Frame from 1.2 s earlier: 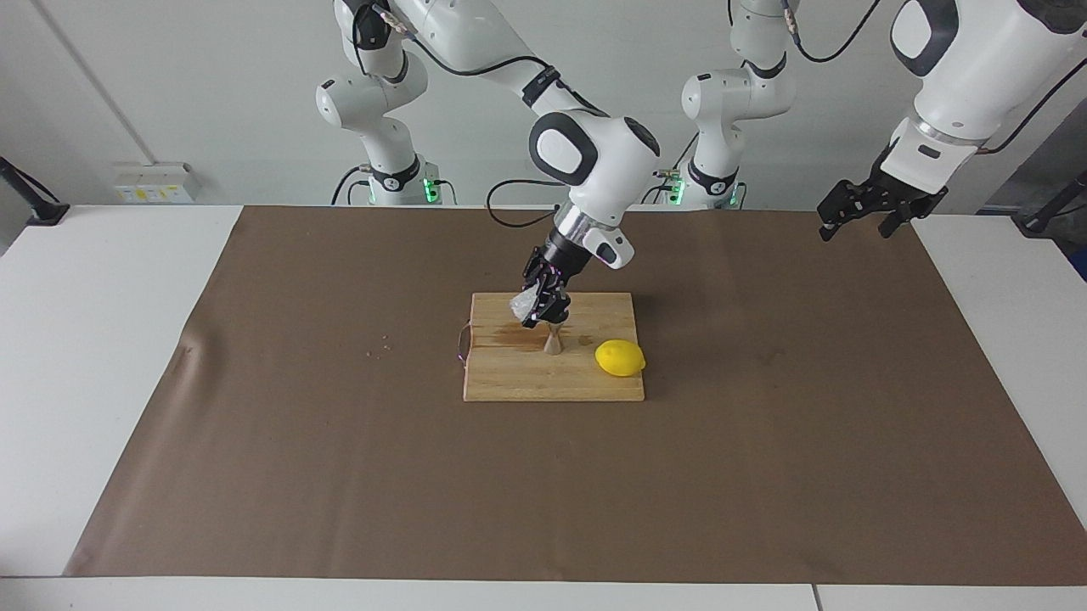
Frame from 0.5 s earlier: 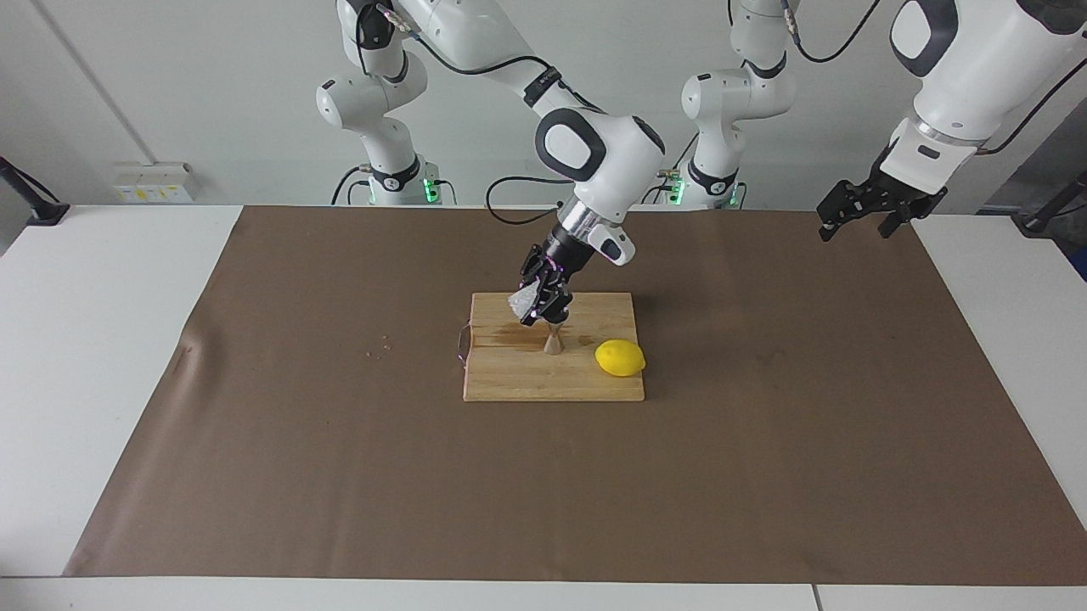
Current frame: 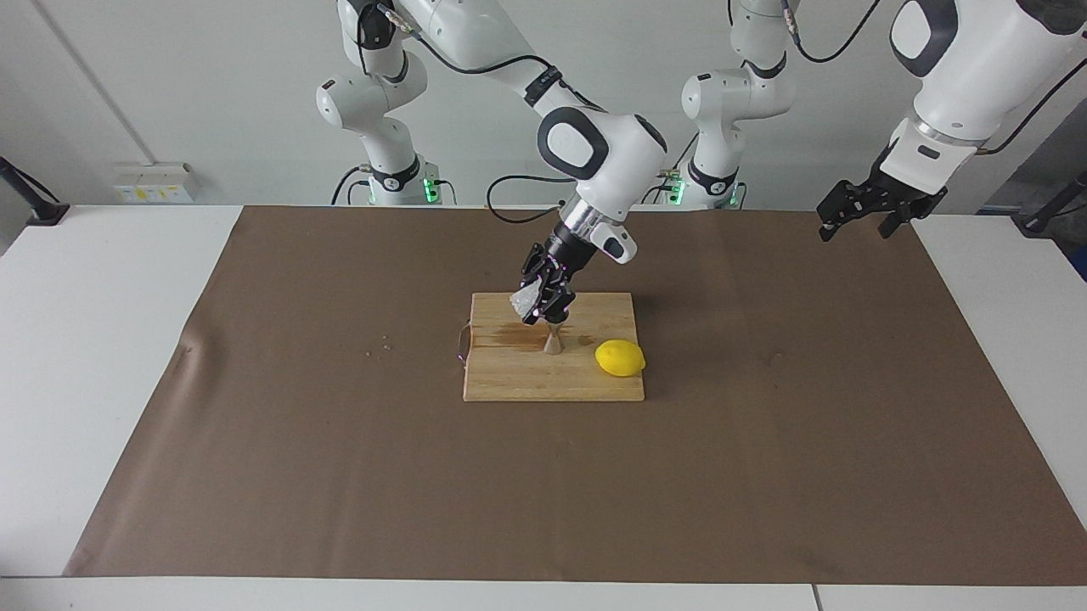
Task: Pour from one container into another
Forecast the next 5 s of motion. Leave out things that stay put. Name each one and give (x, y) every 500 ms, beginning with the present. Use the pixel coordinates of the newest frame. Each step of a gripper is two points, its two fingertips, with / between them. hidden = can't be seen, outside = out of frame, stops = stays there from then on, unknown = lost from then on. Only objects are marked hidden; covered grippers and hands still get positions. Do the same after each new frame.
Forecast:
small translucent white cup: (528, 300) (530, 300) (527, 302) (513, 306) (490, 318) (469, 331) (430, 337) (393, 336) (374, 335) stops
robot's right gripper: (527, 323)/(519, 305) (530, 322)/(524, 304) (528, 322)/(526, 303) (513, 324)/(513, 304) (486, 338)/(489, 316) (450, 356)/(452, 334) (411, 358)/(413, 336) (384, 355)/(387, 334) (373, 357)/(377, 328) (364, 361)/(371, 321) (338, 350)/(356, 309)

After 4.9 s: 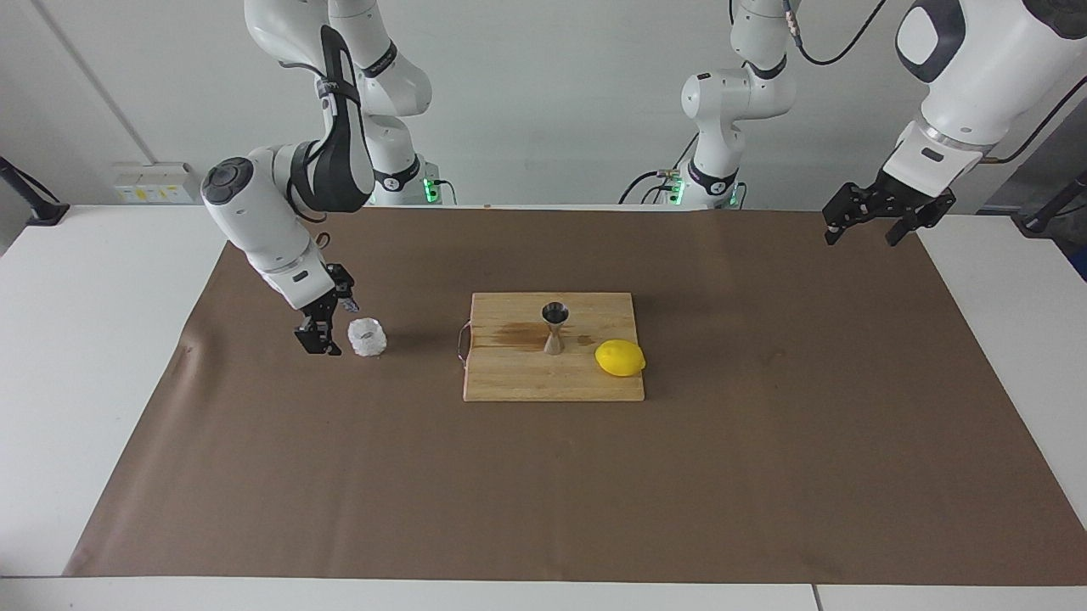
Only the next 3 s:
robot's right gripper: (337, 353)/(353, 313) (343, 340)/(379, 304) (326, 304)/(381, 286) (299, 247)/(359, 247) (276, 236)/(336, 239) stops

